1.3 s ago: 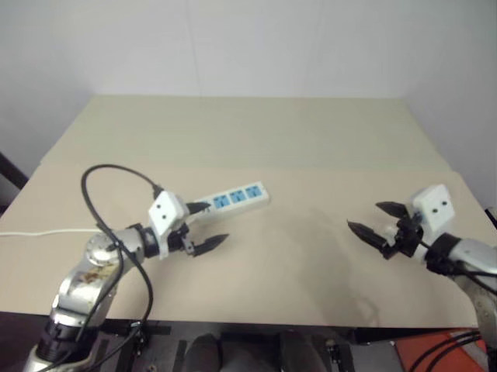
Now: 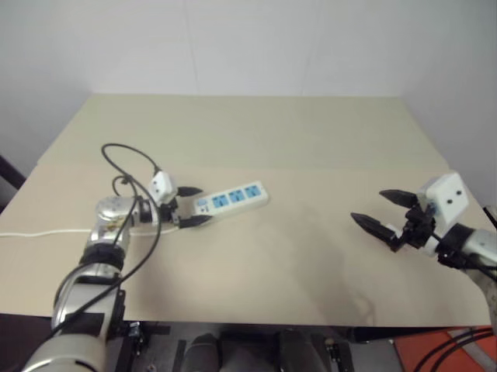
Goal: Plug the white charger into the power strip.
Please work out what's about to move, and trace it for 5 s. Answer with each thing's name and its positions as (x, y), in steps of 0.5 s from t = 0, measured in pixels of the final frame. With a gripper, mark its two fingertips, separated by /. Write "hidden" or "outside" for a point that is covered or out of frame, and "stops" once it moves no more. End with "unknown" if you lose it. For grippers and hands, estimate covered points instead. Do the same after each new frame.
white power strip with blue sockets: (230, 202) (230, 200) (252, 210) (279, 230) (287, 238) (286, 238) (285, 238) (284, 238) stops
white charger: (398, 239) (398, 239) (398, 239) (398, 239) (398, 239) (398, 239) (396, 240) (359, 212) (300, 177) (270, 207) (258, 220)
left gripper: (203, 191)/(214, 217) (205, 196)/(217, 220) (224, 202)/(234, 228) (250, 216)/(255, 245) (259, 223)/(262, 253) (258, 223)/(262, 253) (257, 223)/(261, 253) (256, 223)/(260, 253) (254, 223)/(257, 253) stops
right gripper: (379, 192)/(350, 214) (377, 187)/(349, 208) (379, 179)/(350, 201) (393, 174)/(363, 193) (405, 189)/(377, 207) (398, 215)/(376, 233) (388, 229)/(373, 242) (350, 202)/(341, 210) (290, 163)/(284, 170) (261, 193)/(256, 202) (250, 208)/(245, 218)

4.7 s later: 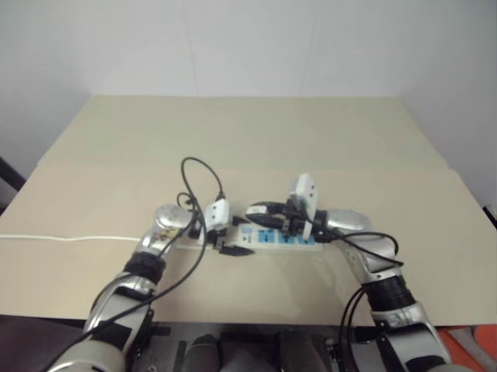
white charger: (258, 219) (260, 220) (263, 221) (268, 222) (267, 224) (266, 227) (267, 228) (262, 229) stops
right gripper: (249, 205)/(245, 215) (252, 208)/(247, 218) (255, 208)/(251, 219) (260, 208)/(257, 221) (260, 211)/(256, 224) (259, 213)/(256, 228) (262, 216)/(257, 230) (255, 217)/(251, 231) (255, 217)/(251, 232) (255, 218)/(250, 236) (265, 216)/(260, 238)

